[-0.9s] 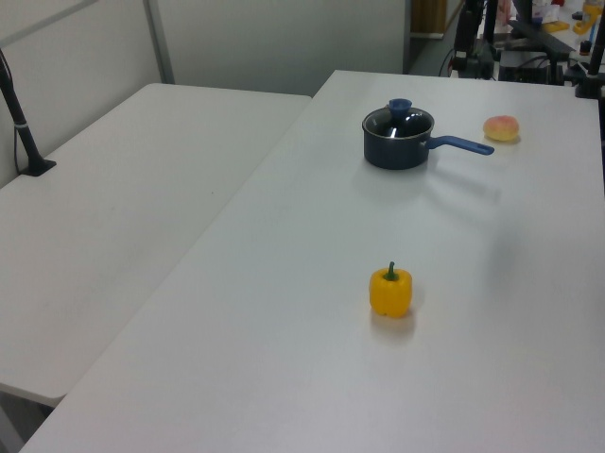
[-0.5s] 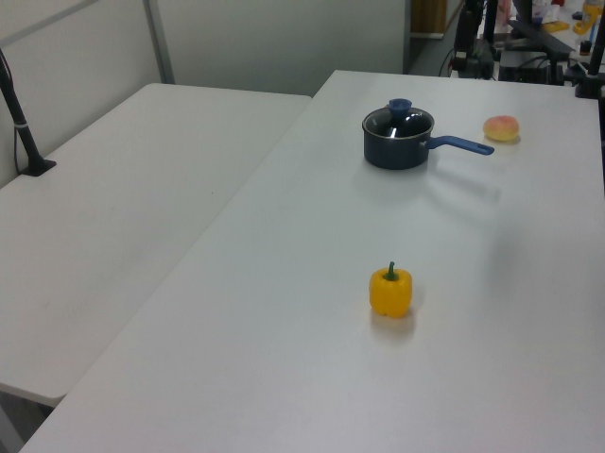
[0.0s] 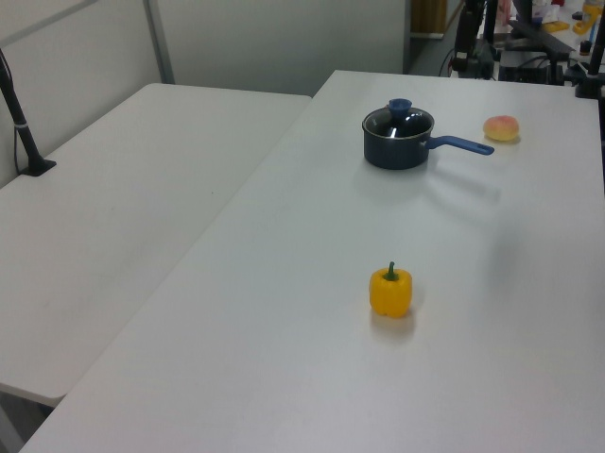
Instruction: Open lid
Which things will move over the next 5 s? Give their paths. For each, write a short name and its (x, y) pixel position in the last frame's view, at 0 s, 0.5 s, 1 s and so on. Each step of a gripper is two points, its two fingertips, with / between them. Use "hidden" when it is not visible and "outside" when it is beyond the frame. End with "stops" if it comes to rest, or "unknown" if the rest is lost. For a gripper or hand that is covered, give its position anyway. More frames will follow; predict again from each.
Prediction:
glass lid with blue knob: (398, 121) (398, 121) (398, 121) (398, 121) (398, 121) (398, 121) (398, 121) (398, 121) (399, 119) (401, 107) (437, 83)
gripper: (466, 54)/(459, 71) (473, 65)/(465, 82) (469, 73)/(457, 90) (453, 48)/(435, 62) (438, 43)/(418, 56) (420, 75)/(400, 91) (415, 90)/(396, 107) (412, 97)/(394, 114) (408, 102)/(395, 115) (406, 89)/(394, 101) (443, 61)/(433, 74)

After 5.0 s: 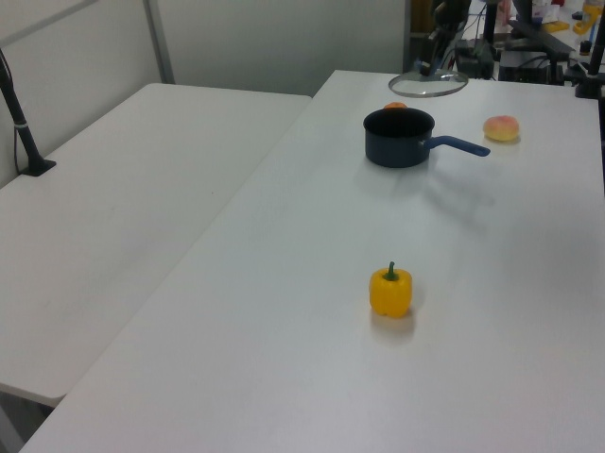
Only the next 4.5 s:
glass lid with blue knob: (428, 82) (511, 95) (513, 165) (504, 219) (477, 231) stops
gripper: (439, 62)/(428, 74) (513, 70)/(516, 81) (522, 153)/(531, 168) (500, 196)/(505, 213) (479, 208)/(482, 227) (480, 205)/(482, 231) (485, 155)/(483, 181) (484, 67)/(469, 81) (483, 56)/(470, 69) (472, 51)/(463, 64)

